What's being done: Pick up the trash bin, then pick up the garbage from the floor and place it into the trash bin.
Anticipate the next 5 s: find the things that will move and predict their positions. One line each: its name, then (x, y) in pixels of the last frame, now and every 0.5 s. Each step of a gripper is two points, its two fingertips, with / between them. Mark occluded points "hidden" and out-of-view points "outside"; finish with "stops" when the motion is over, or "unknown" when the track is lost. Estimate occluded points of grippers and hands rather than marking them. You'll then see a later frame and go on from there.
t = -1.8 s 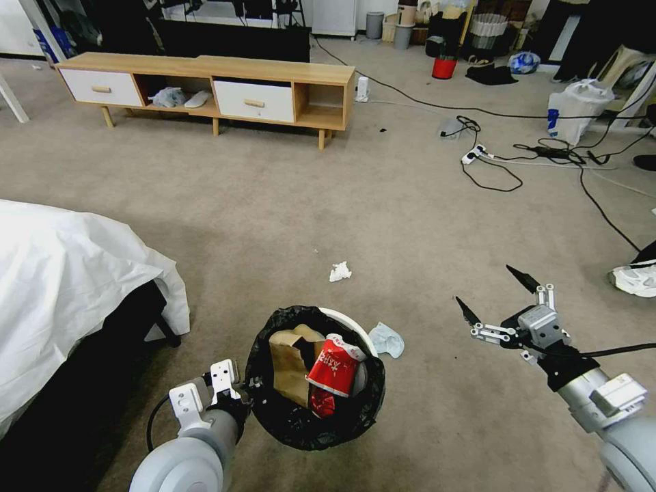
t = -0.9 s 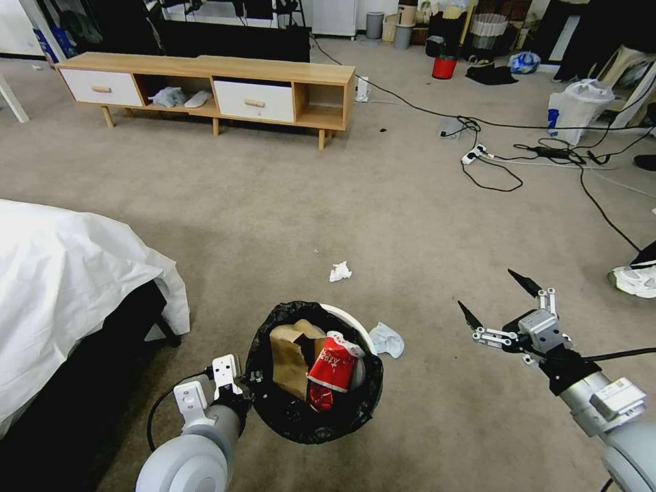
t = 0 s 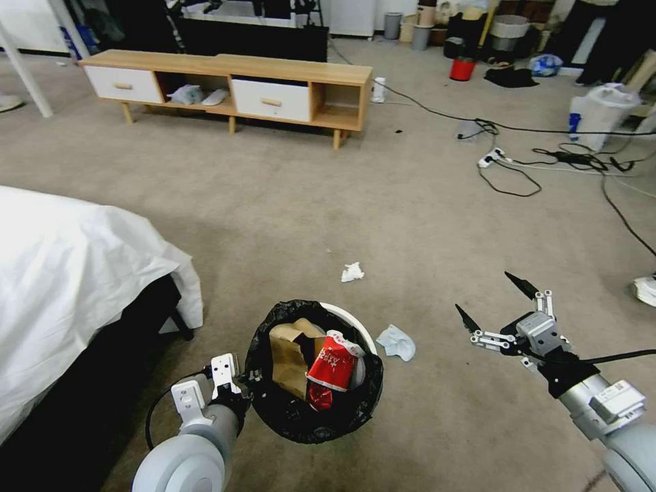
light blue crumpled tissue: (397, 343) (421, 351) (422, 352) (423, 352) (436, 357) (446, 362) (446, 362) (446, 364) (450, 375) (455, 390) (455, 390)
clear plastic bottle with green cap: hidden (369, 335) (370, 335) (371, 335) (382, 337) (393, 340) (393, 340) (393, 342) (394, 351) (398, 364) (398, 365)

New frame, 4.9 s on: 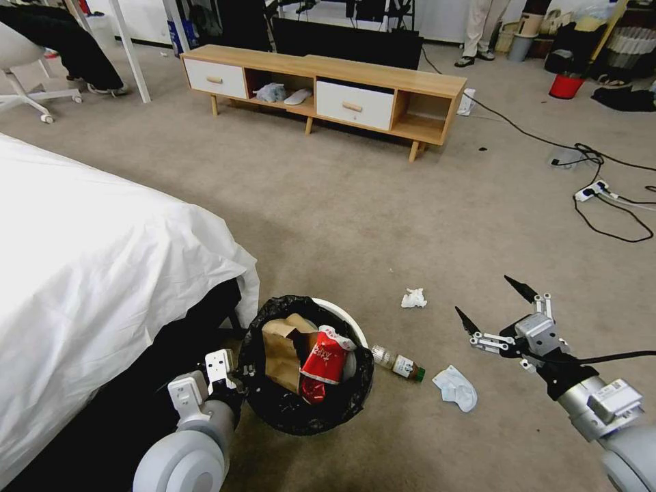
trash bin with black liner: (305, 365) (312, 366) (318, 366) (325, 367) (324, 351) (322, 340) stops
light blue crumpled tissue: (455, 390) (457, 394) (459, 399) stops
clear plastic bottle with green cap: (398, 364) (399, 369) (400, 374) (402, 379) stops
robot's left gripper: (252, 361)/(253, 361) (253, 362)/(254, 361) (256, 362)/(256, 362) (270, 361)/(271, 360) (272, 345)/(273, 345) (272, 338)/(272, 337) (271, 335)/(272, 335) (273, 336)/(274, 336) (273, 338)/(274, 338) stops
robot's right gripper: (509, 280)/(459, 310) (506, 282)/(457, 312) (505, 282)/(456, 312) (509, 279)/(461, 308) (512, 280)/(467, 306) (508, 309)/(468, 328) (487, 341)/(450, 352) (462, 355)/(428, 364) (458, 367)/(426, 376) (457, 371)/(425, 378) (448, 371)/(418, 381)

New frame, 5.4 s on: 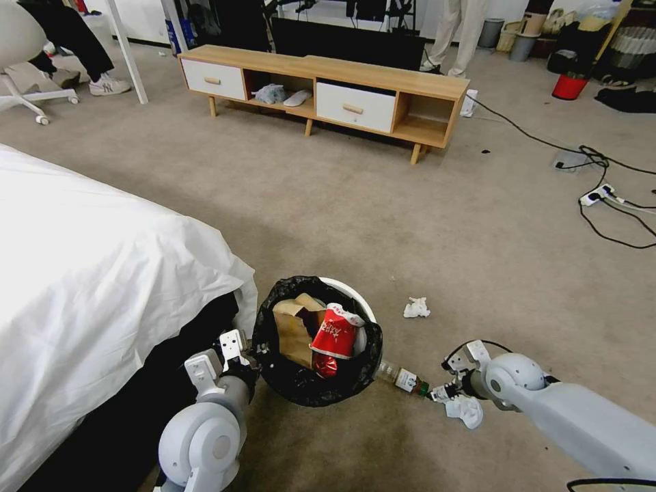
trash bin with black liner: (317, 340) (317, 343) (317, 344) (316, 346) (315, 347) (316, 348) (317, 349) (319, 350) (323, 351) (328, 359) (333, 371)
light blue crumpled tissue: (460, 404) (460, 404) (459, 404) (457, 403) (458, 403) (463, 405) (468, 406) (480, 397) (502, 372) (498, 338) (478, 298)
robot's left gripper: (266, 340)/(267, 340) (265, 341)/(266, 340) (266, 343)/(266, 343) (265, 345)/(266, 345) (264, 346)/(264, 345) (264, 346)/(265, 346) (268, 347)/(268, 347) (267, 348)/(268, 348) (269, 347)/(270, 347) (270, 353)/(270, 353) (264, 363)/(265, 363)
robot's right gripper: (455, 382)/(426, 393) (473, 395)/(443, 406) (486, 405)/(454, 416) (474, 397)/(443, 407) (467, 395)/(437, 405) (462, 399)/(438, 407) (464, 410)/(457, 412) (481, 400)/(481, 400) (512, 381)/(512, 381) (513, 332)/(513, 332) (497, 288)/(497, 288)

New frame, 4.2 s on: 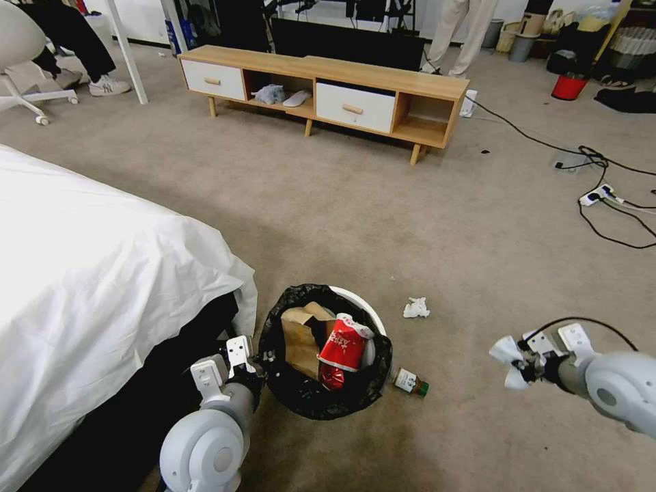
trash bin with black liner: (325, 352) (330, 364) (335, 375) (340, 387) (363, 376) (374, 372) (391, 365) (405, 358) stops
light blue crumpled tissue: (510, 362) (490, 322) (469, 283) (449, 243) (407, 255) (392, 275) (386, 293) (382, 311) (384, 321) stops
robot's left gripper: (273, 348)/(273, 348) (269, 357)/(269, 356) (263, 366)/(264, 366) (285, 373)/(286, 373) (309, 361)/(310, 361) (318, 358)/(318, 358) (333, 351)/(334, 351) (347, 345)/(348, 345) stops
robot's right gripper: (514, 360)/(513, 360) (513, 313)/(513, 313) (492, 280)/(492, 280) (454, 244)/(454, 244) (410, 256)/(410, 257) (396, 276)/(396, 276) (390, 292)/(390, 292) (385, 311)/(385, 312) (388, 321)/(388, 321) (393, 323)/(393, 323) (400, 310)/(389, 331)

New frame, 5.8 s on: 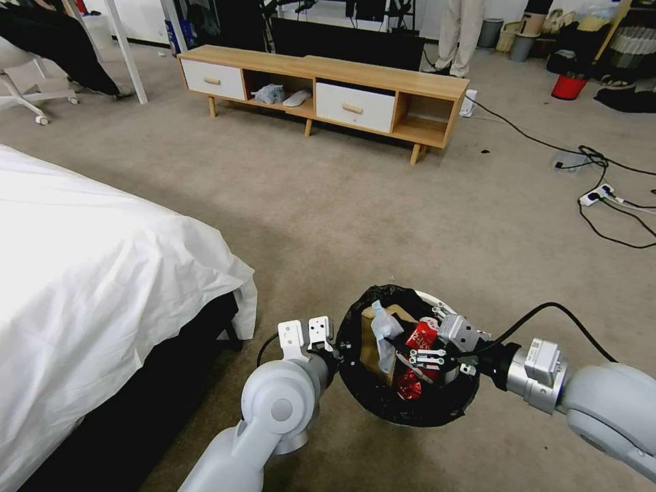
trash bin with black liner: (408, 356) (404, 356) (385, 362) (366, 369) (347, 376) (328, 382) (318, 381) (317, 381) (328, 384) (328, 376) (327, 372)
light blue crumpled tissue: (385, 334) (381, 337) (365, 384) (346, 392) (328, 400) (306, 405) (295, 404) (293, 403) (305, 406) (307, 399) (307, 396)
robot's left gripper: (349, 345)/(349, 345) (345, 345)/(346, 345) (334, 350)/(334, 350) (306, 364)/(307, 363) (295, 368)/(295, 368) (272, 372)/(273, 372) (260, 369)/(261, 369) (255, 365)/(255, 365) (271, 372)/(271, 372) (271, 365)/(272, 365) (270, 363)/(271, 363)
robot's right gripper: (408, 305)/(388, 340) (406, 302)/(387, 338) (410, 281)/(389, 318) (413, 265)/(390, 301) (427, 246)/(400, 277) (453, 254)/(425, 276) (455, 277)/(427, 296) (451, 299)/(424, 315) (441, 317)/(415, 328) (445, 328)/(412, 340) (444, 326)/(411, 338)

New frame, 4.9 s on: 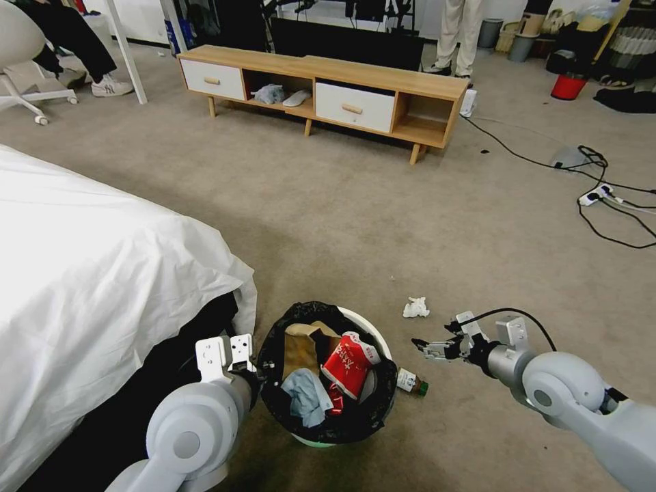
trash bin with black liner: (327, 373) (328, 367) (327, 361) (326, 355) stops
light blue crumpled tissue: (306, 397) (308, 389) (308, 385) (309, 378) stops
robot's left gripper: (270, 364)/(270, 364) (271, 360)/(272, 360) (270, 355)/(271, 355) (270, 350)/(271, 350) stops
robot's right gripper: (445, 326)/(412, 339) (440, 327)/(408, 340) (426, 339)/(396, 352) (406, 340)/(379, 358) (410, 355)/(386, 375) (414, 361)/(390, 380) (410, 364)/(386, 385) (414, 366)/(393, 390) (409, 365)/(389, 388) (403, 372)/(393, 383) (399, 372)/(392, 379)

